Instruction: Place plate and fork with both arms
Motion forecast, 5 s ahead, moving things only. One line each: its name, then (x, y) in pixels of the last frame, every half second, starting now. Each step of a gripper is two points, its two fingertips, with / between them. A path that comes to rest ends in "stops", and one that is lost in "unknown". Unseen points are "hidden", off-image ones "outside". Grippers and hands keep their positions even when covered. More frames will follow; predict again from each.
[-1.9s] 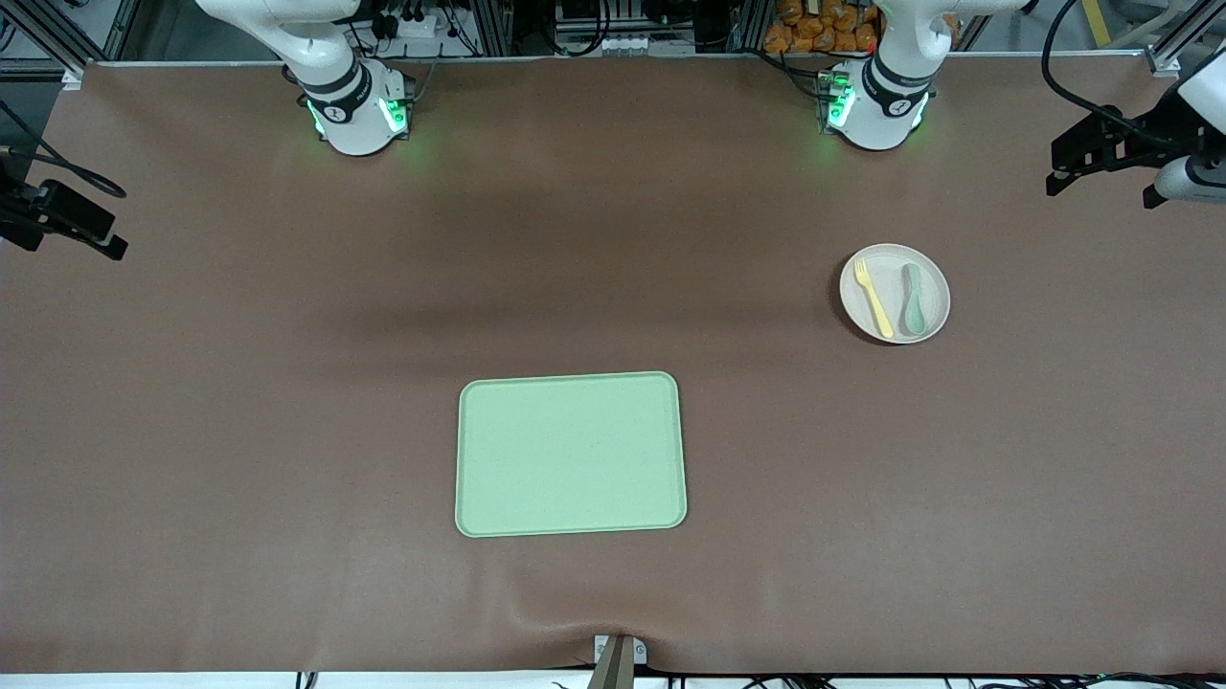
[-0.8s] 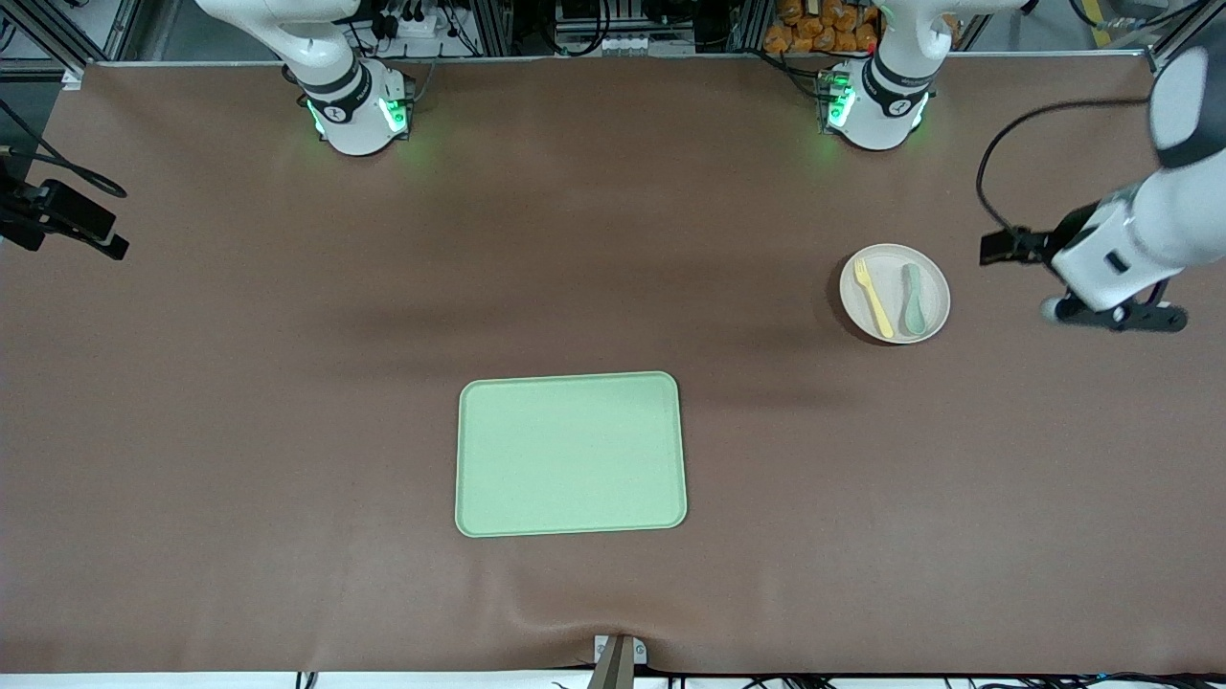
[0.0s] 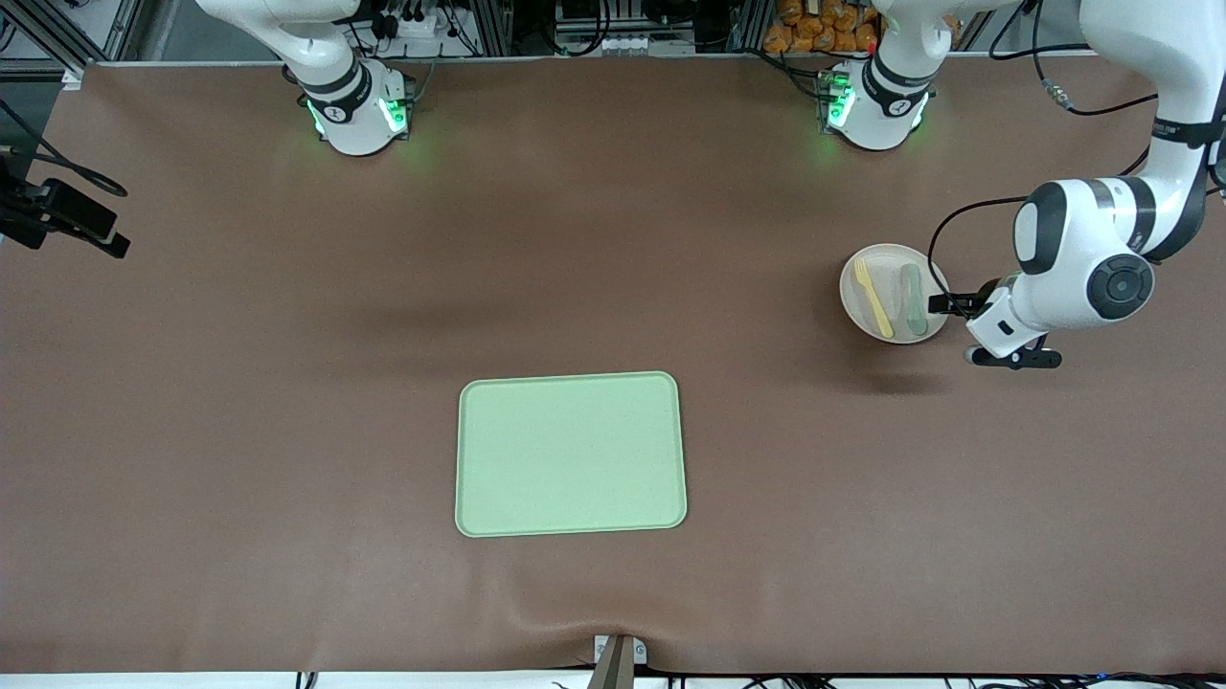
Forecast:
round beige plate: (895, 293) (895, 293) (895, 293) (895, 293) (895, 293) (899, 294) (903, 305) (906, 318) (904, 336) (787, 375) (669, 403)
yellow fork: (874, 299) (874, 299) (874, 299) (874, 299) (874, 299) (882, 297) (887, 309) (889, 325) (887, 346) (773, 386) (658, 412)
pale green spoon: (914, 299) (914, 299) (914, 299) (914, 299) (914, 299) (918, 300) (924, 310) (930, 322) (931, 338) (817, 375) (698, 401)
robot's left gripper: (936, 308)/(989, 310) (930, 306)/(980, 307) (928, 300)/(976, 300) (929, 299)/(977, 301) (927, 300)/(975, 302) (933, 301)/(953, 303) (944, 304)/(946, 305) (955, 312)/(955, 312) (953, 334)/(953, 334) (828, 366)/(828, 366) (721, 393)/(721, 393)

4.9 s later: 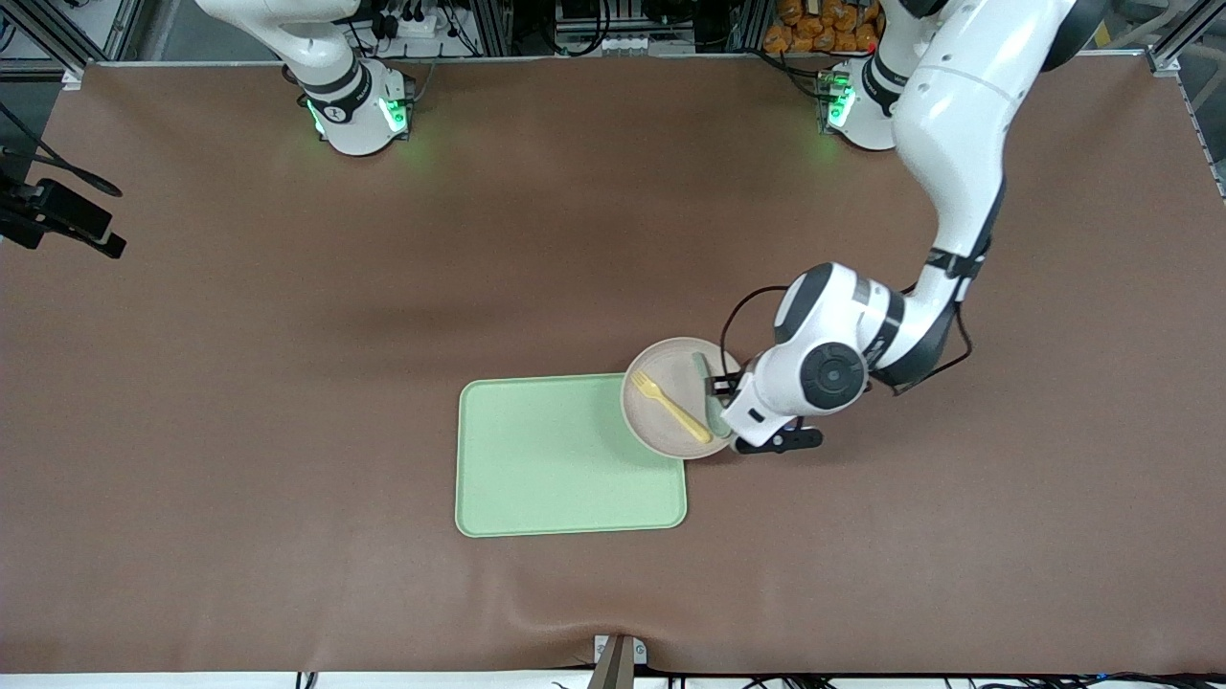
round beige plate: (684, 398) (622, 419) (606, 427) (592, 434) stops
yellow fork: (672, 408) (612, 425) (595, 431) (581, 438) stops
pale green spoon: (713, 396) (652, 417) (634, 426) (618, 434) (609, 440) stops
robot's left gripper: (736, 384)/(736, 384) (674, 411)/(674, 411) (657, 424)/(657, 424) (640, 433)/(643, 432) (611, 449)/(649, 444) (668, 448)/(723, 438) (783, 423)/(845, 414) (880, 378)/(948, 373) (984, 323)/(1060, 324) (1018, 278)/(1099, 282) (1058, 223)/(1144, 226)
robot's right gripper: (42, 242)/(119, 250) (43, 242)/(120, 250) (42, 242)/(119, 250) (43, 242)/(120, 251) (51, 247)/(127, 255) (100, 284)/(171, 291) (179, 336)/(249, 335) (307, 405)/(374, 396) (436, 450)/(495, 442) (533, 463)/(577, 451) (546, 463)/(577, 453)

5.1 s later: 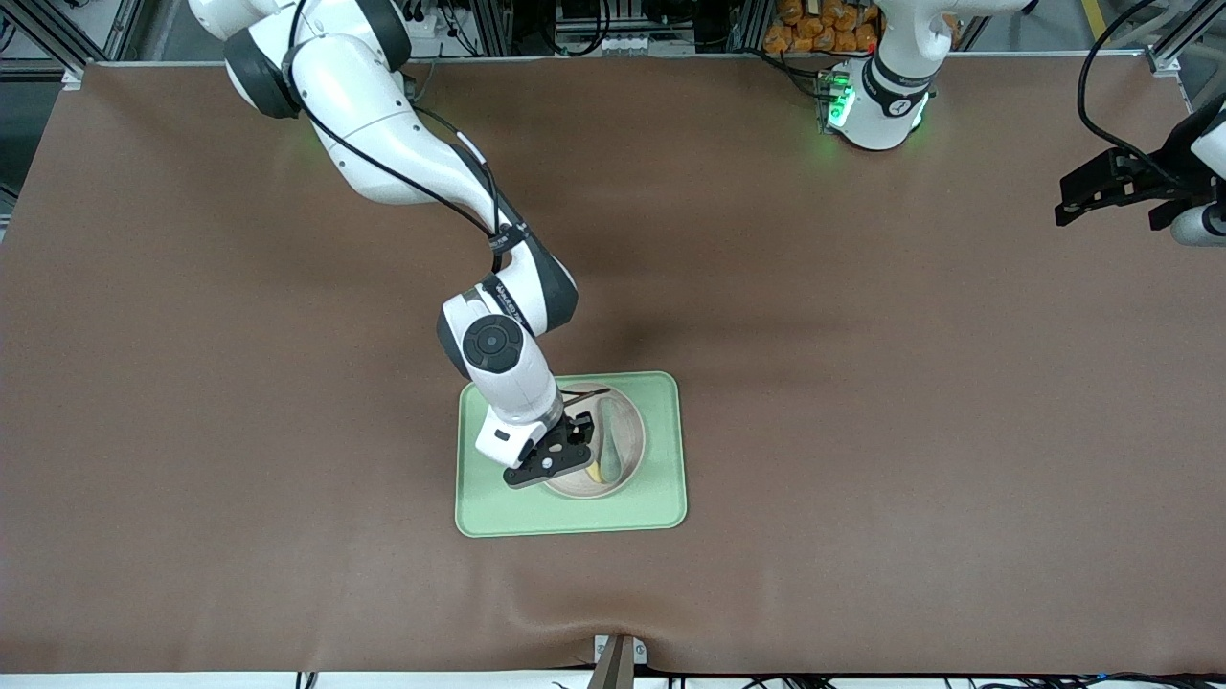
yellow fork: (575, 442) (575, 442) (575, 442) (576, 444) (568, 451) (528, 465) (515, 464) (502, 462) stops
robot's left gripper: (1060, 220)/(1146, 222) (1051, 207)/(1138, 210) (1053, 204)/(1141, 208) (1058, 205)/(1146, 207) (1063, 205)/(1150, 207) (1086, 207)/(1173, 206) (1085, 207)/(1173, 206) (1084, 207)/(1171, 206) (1082, 207)/(1170, 206) stops
robot's right gripper: (547, 462)/(575, 453) (551, 459)/(576, 451) (558, 452)/(583, 442) (567, 448)/(577, 444) (565, 450)/(573, 447) (521, 467)/(530, 465) (489, 466)/(498, 465) (479, 464)/(505, 459) (424, 481)/(480, 475) (320, 488)/(380, 485) (236, 404)/(306, 402)

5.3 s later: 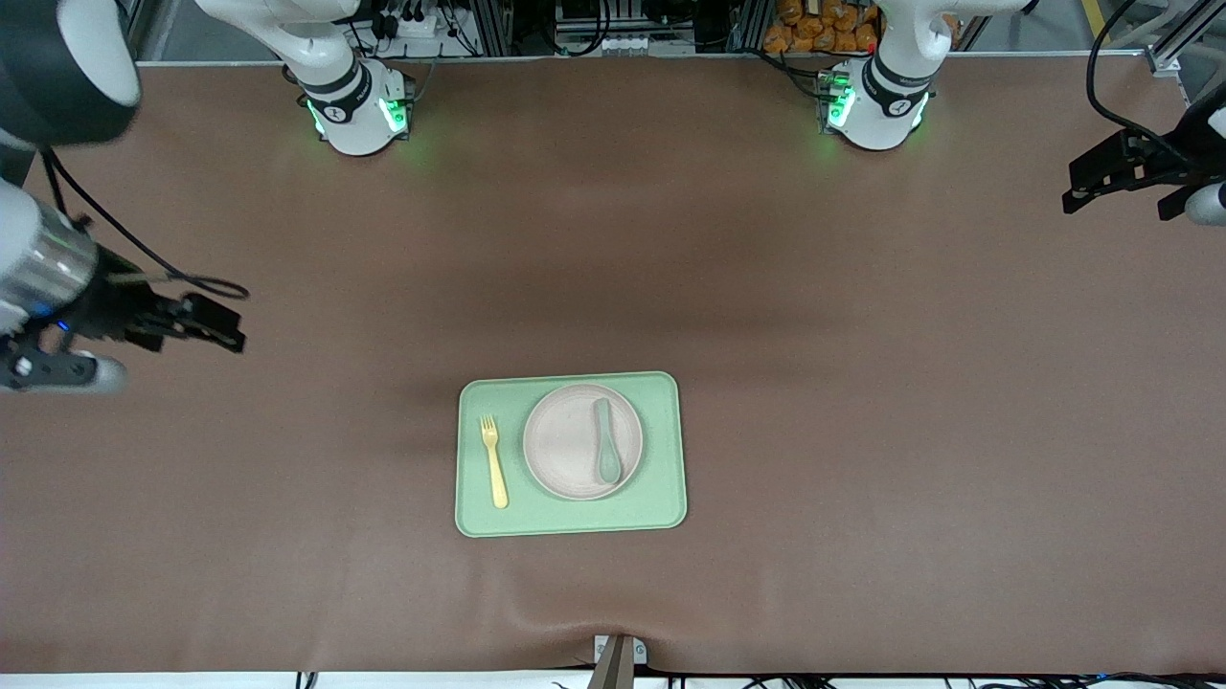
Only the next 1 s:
robot's right gripper: (160, 339)/(236, 340) (130, 255)/(207, 259) (84, 246)/(164, 254)

